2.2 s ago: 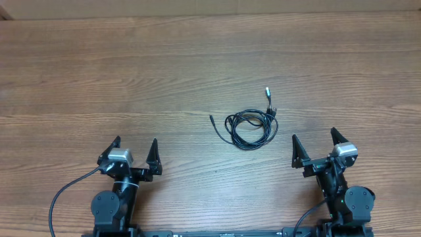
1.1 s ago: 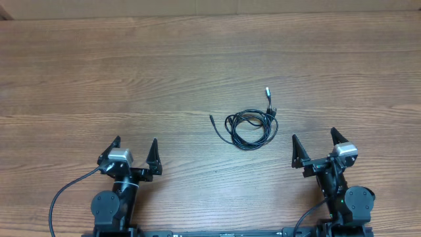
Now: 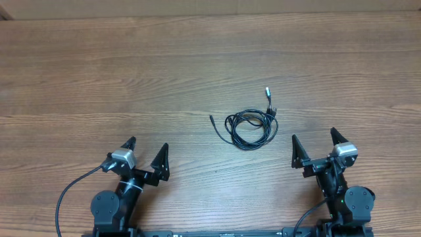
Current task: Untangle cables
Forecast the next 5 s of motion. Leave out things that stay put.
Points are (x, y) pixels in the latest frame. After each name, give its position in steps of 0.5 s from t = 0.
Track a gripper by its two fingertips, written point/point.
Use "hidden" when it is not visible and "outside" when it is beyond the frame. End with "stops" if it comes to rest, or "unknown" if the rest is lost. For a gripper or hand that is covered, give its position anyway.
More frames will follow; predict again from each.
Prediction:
tangled black cables: (251, 128) (251, 128) (251, 128) (251, 128) (251, 128) (251, 128) (251, 128) (251, 128) (250, 131) (244, 130) (239, 129)
robot's left gripper: (136, 139)/(166, 144) (133, 150)/(164, 153) (132, 145)/(163, 143) (125, 131)/(158, 124) (126, 123)/(159, 115) (172, 109)/(203, 115) (210, 111)/(235, 119) (223, 123)/(243, 133) (228, 125)/(234, 130) (218, 134)/(219, 134) (224, 133)/(225, 133)
robot's right gripper: (296, 136)/(330, 129) (292, 139)/(323, 134) (293, 135)/(324, 133) (290, 132)/(320, 136) (281, 126)/(309, 129) (279, 126)/(306, 129) (279, 127)/(306, 130) (279, 127)/(306, 130) (279, 127)/(306, 130) (278, 131)/(305, 135) (276, 132)/(295, 136)

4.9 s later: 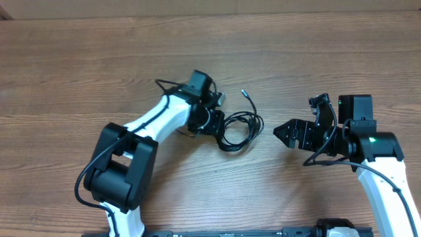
tangled black cables: (238, 129) (243, 130) (242, 132) (243, 135) (249, 138) (249, 138) (248, 138) (244, 136) (240, 134) stops
robot's left gripper: (222, 133)/(223, 133) (228, 135)/(229, 135) (228, 137)/(228, 137) (225, 139)/(226, 139) (226, 138)/(230, 138) (230, 133)/(239, 136) (237, 137)/(238, 137) (213, 119)/(213, 119) (182, 107)/(191, 107) (213, 102)/(227, 111) (220, 109)/(234, 118)
robot's right gripper: (277, 132)/(297, 136) (263, 137)/(280, 140) (256, 134)/(265, 136) (262, 138)/(262, 138) (268, 141)/(268, 141) stops

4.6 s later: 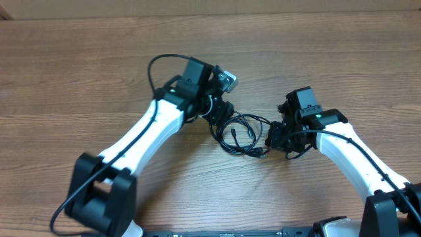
tangled black cables: (239, 134) (239, 133) (238, 130) (230, 124) (228, 128) (230, 130) (233, 137) (234, 148) (240, 154) stops
robot's left gripper: (217, 103)/(231, 113) (221, 112)/(232, 119) (218, 109)/(218, 109) (170, 95)/(186, 91) (202, 123)/(218, 121) (210, 128)/(220, 127) (222, 128)/(222, 128) (217, 137)/(218, 138) (226, 139)/(226, 139) (230, 139)/(230, 139) (230, 140)/(230, 141)
robot's right gripper: (269, 144)/(269, 144) (269, 144)/(269, 144) (269, 144)/(269, 144) (269, 144)/(269, 144) (269, 144)/(269, 144) (269, 144)/(269, 144) (269, 144)/(270, 144) (255, 133)/(276, 138) (251, 133)/(264, 136) (240, 138)/(252, 137) (246, 132)/(246, 131)

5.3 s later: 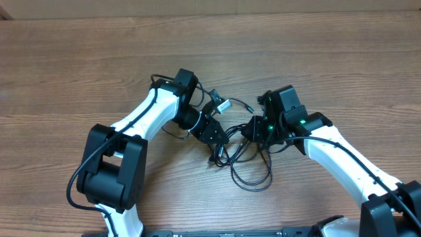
tangled black cables: (241, 151) (240, 153) (241, 153) (242, 151) (247, 150) (248, 150) (247, 151) (245, 147) (248, 133) (251, 132) (254, 132)
robot's left gripper: (227, 142)/(228, 142) (225, 143)/(225, 143) (228, 142)/(228, 142) (229, 142)/(229, 142) (236, 148)/(236, 148) (234, 148)/(235, 149) (230, 148)/(230, 148) (220, 148)/(220, 148) (218, 150)/(218, 150) stops
robot's right gripper: (244, 132)/(250, 133) (232, 127)/(241, 135) (236, 126)/(243, 133) (240, 128)/(242, 129) (241, 129)/(242, 131) (243, 132)/(243, 132) (243, 134)/(243, 134) (239, 131)/(239, 131) (263, 105)/(263, 105) (298, 112)/(298, 112) (319, 128)/(325, 141)

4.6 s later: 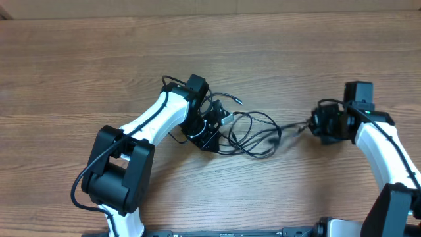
tangled black cables: (251, 133) (255, 132) (258, 131) (257, 129) (254, 119) (250, 103) (244, 77) (219, 78) (206, 109) (215, 131) (226, 138)
robot's left gripper: (217, 151)/(217, 151) (216, 151)/(216, 151) (229, 140)/(231, 143) (235, 124)/(242, 129) (242, 126)/(242, 126) (251, 93)/(251, 93) (246, 68)/(246, 69) (206, 46)/(207, 46) (225, 97)/(225, 97) (232, 107)/(240, 109) (206, 109)/(214, 110)
robot's right gripper: (309, 123)/(309, 125) (316, 128)/(323, 141) (294, 130)/(305, 141) (293, 132)/(304, 143) (293, 132)/(304, 143) (291, 129)/(303, 138) (290, 129)/(302, 138) (290, 129)/(302, 138) (290, 129)/(302, 138) (289, 128)/(303, 139) (288, 135)/(301, 146)

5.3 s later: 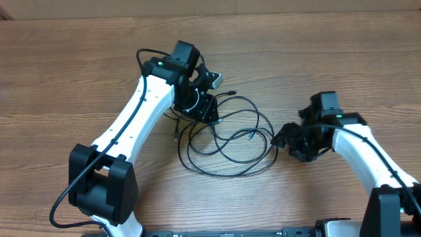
robot's left gripper: (207, 115)/(216, 118) (200, 124)/(209, 127) (199, 128)/(209, 131) (200, 127)/(210, 131) (214, 122)/(226, 127) (224, 122)/(238, 128) (241, 113)/(254, 119) (232, 119)/(247, 121) (230, 118)/(247, 121) (242, 119)/(260, 127) (258, 126)/(276, 137)
robot's right gripper: (273, 144)/(288, 152) (267, 151)/(280, 157) (268, 155)/(277, 159) (247, 136)/(247, 136) (241, 135)/(241, 135) (242, 130)/(241, 128) (242, 127)/(241, 127) (245, 123)/(243, 125) (262, 103)/(266, 107) (311, 125)/(318, 138) (330, 134)/(343, 147)

